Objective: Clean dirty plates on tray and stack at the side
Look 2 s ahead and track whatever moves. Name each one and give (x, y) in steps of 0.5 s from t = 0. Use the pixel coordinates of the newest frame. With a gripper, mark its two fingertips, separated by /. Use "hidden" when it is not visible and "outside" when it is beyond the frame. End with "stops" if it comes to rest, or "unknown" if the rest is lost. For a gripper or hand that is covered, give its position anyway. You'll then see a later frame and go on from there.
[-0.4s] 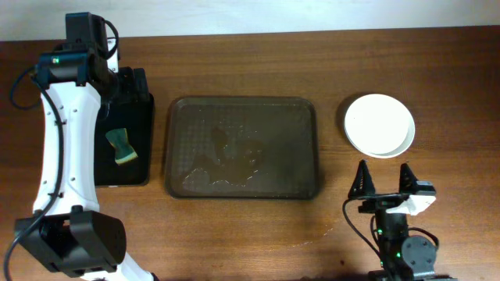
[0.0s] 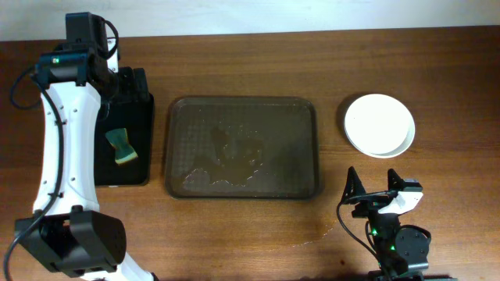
robot's left gripper: (98, 99)/(141, 92) (73, 84)/(121, 74) (107, 174)/(151, 168) (115, 179)/(159, 179) (115, 179)/(159, 179)

